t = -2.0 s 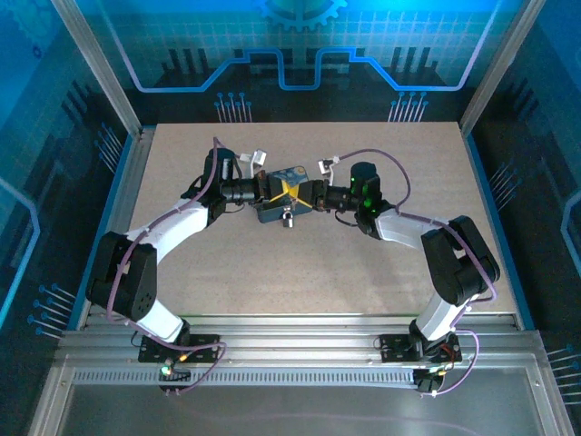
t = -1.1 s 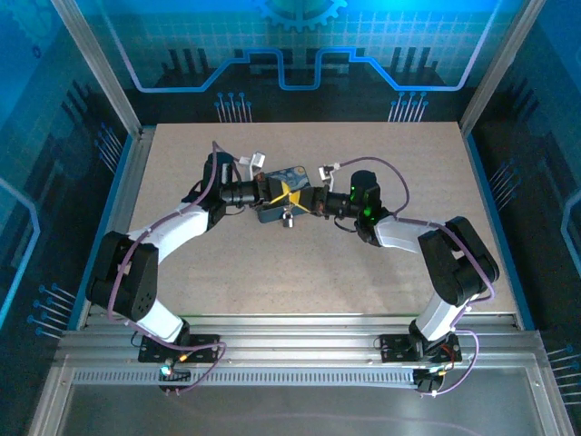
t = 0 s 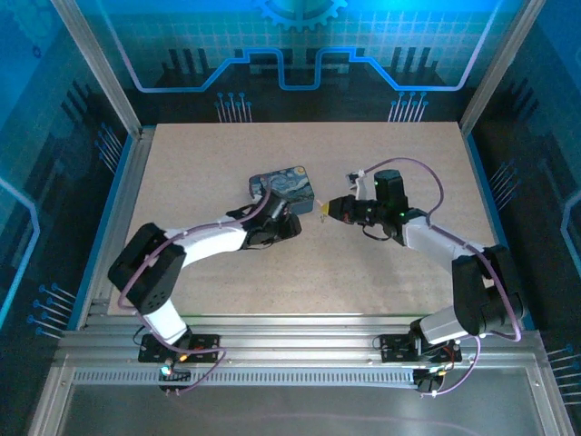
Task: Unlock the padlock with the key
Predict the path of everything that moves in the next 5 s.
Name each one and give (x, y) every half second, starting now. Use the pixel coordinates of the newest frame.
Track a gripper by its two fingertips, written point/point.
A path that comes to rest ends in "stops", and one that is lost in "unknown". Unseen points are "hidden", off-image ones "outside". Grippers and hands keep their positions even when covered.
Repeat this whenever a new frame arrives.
small silver key with ring and spare: (321, 209) (326, 213) (327, 216) (329, 221) (325, 225) (317, 229) (310, 230) (306, 223) (306, 221) stops
robot's left gripper: (278, 232)/(295, 227) (281, 225)/(297, 220) (284, 222)/(293, 221) (283, 223)/(291, 222) (284, 221)/(292, 219) (288, 214)/(295, 209) (293, 215)/(298, 209) stops
robot's right gripper: (324, 209)/(324, 209) (328, 213)/(328, 213) (328, 215)/(328, 215) (331, 221)/(331, 221) (331, 231)/(331, 231) (316, 240)/(316, 240) (312, 228)/(312, 228) (309, 224)/(309, 224) (309, 221)/(309, 221) stops

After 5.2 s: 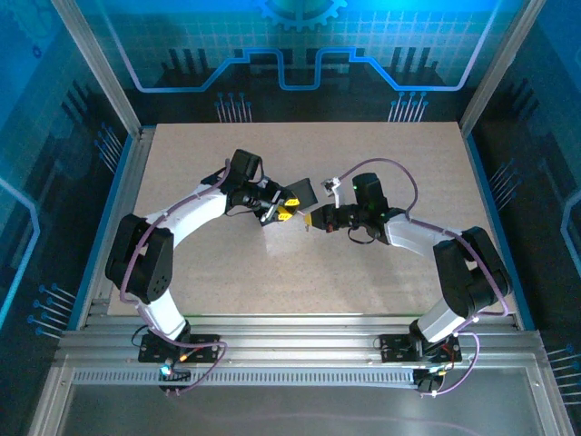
robot's right gripper: (306, 218)/(306, 218) (304, 215)/(304, 215) (300, 215)/(300, 215) (296, 216)/(296, 216) (295, 217)/(295, 217) (300, 215)/(300, 215) (299, 217)/(299, 217) stops

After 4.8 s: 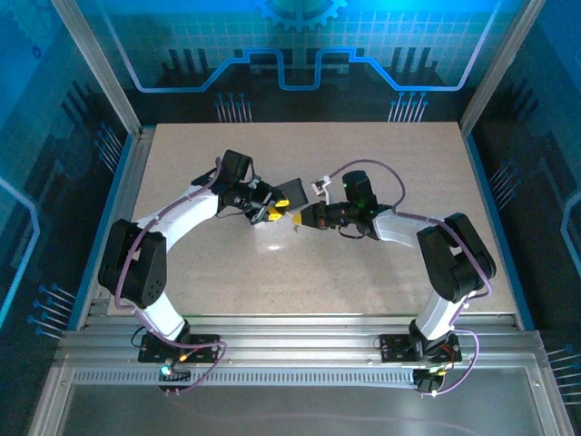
robot's right gripper: (295, 220)/(295, 220) (295, 219)/(295, 219) (295, 218)/(295, 218) (295, 217)/(295, 217) (291, 216)/(291, 216) (288, 213)/(288, 213) (282, 210)/(287, 210) (292, 210)/(295, 209) (292, 214)/(293, 214) (287, 212)/(287, 212) (293, 208)/(298, 208)

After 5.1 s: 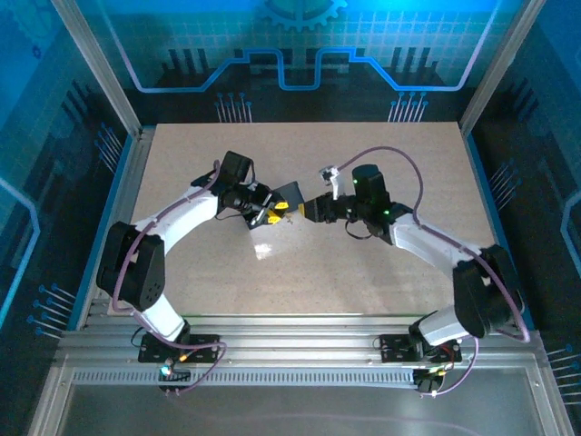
blue patterned tin box: (272, 204) (271, 210) (271, 212) (271, 212) (271, 212) (270, 211) (271, 206) (271, 205) (269, 204) (261, 212) (266, 224)
small metal padlock: (276, 211) (275, 213) (274, 214) (273, 214) (273, 214) (271, 213) (273, 211) (274, 211) (271, 210) (266, 214) (271, 223)
small silver key with ring and spare: (286, 216) (285, 222) (285, 222) (284, 221) (283, 220) (281, 217) (283, 218) (284, 217) (281, 216) (274, 222) (279, 229)
robot's left gripper: (281, 215)/(285, 208) (280, 219)/(285, 212) (279, 221)/(284, 214) (279, 220)/(283, 213) (278, 220)/(283, 213) (278, 219)/(282, 212) (281, 211)/(281, 211) (280, 212)/(281, 210) (278, 209)/(279, 208) (271, 217)/(273, 215) (280, 228)/(281, 226)
robot's right gripper: (300, 207)/(307, 204) (301, 226)/(305, 218) (293, 224)/(295, 216) (288, 223)/(289, 218) (286, 223)/(288, 218) (287, 220)/(287, 220) (289, 217)/(293, 214) (284, 215)/(291, 209) (274, 213)/(280, 206) (306, 189)/(315, 184) (320, 197)/(329, 192)

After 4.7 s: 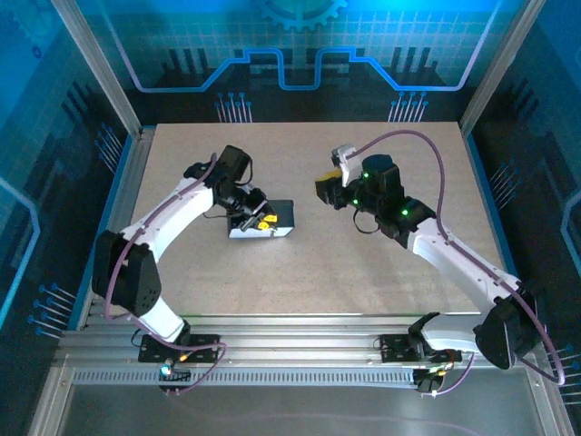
blue patterned tin box: (261, 219) (270, 227) (275, 228) (277, 226) (277, 226) (277, 224) (284, 218) stops
small metal padlock: (265, 222) (275, 224) (282, 221) (283, 219) hidden hidden (293, 204) stops
small silver key with ring and spare: (273, 229) (284, 230) (291, 228) (292, 230) hidden hidden (308, 213) stops
robot's left gripper: (272, 223)/(273, 222) (281, 231)/(282, 229) (286, 225)/(291, 216) (271, 213)/(280, 198) (240, 197)/(253, 185) (235, 199)/(248, 190) (240, 203)/(253, 195) (246, 206)/(259, 199) (248, 201)/(261, 195) stops
robot's right gripper: (317, 181)/(326, 177) (320, 199)/(328, 194) (315, 203)/(324, 198) (306, 212)/(314, 206) (280, 237)/(286, 223) (278, 224)/(281, 215) (286, 212)/(287, 211) (296, 195)/(299, 193) (298, 212)/(302, 198) (299, 216)/(300, 202) (299, 214)/(300, 205)

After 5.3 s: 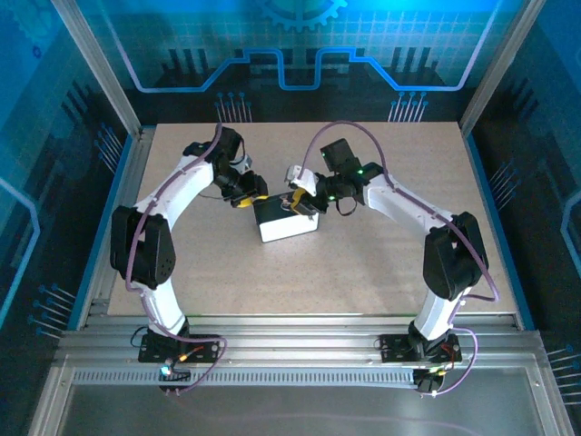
robot's right gripper: (294, 207)/(295, 199) (295, 218)/(298, 204) (293, 216)/(295, 204) (295, 213)/(297, 205) (295, 207)/(296, 205) (295, 220)/(300, 203) (297, 226)/(301, 195) (294, 219)/(298, 195) (293, 210)/(295, 200) stops

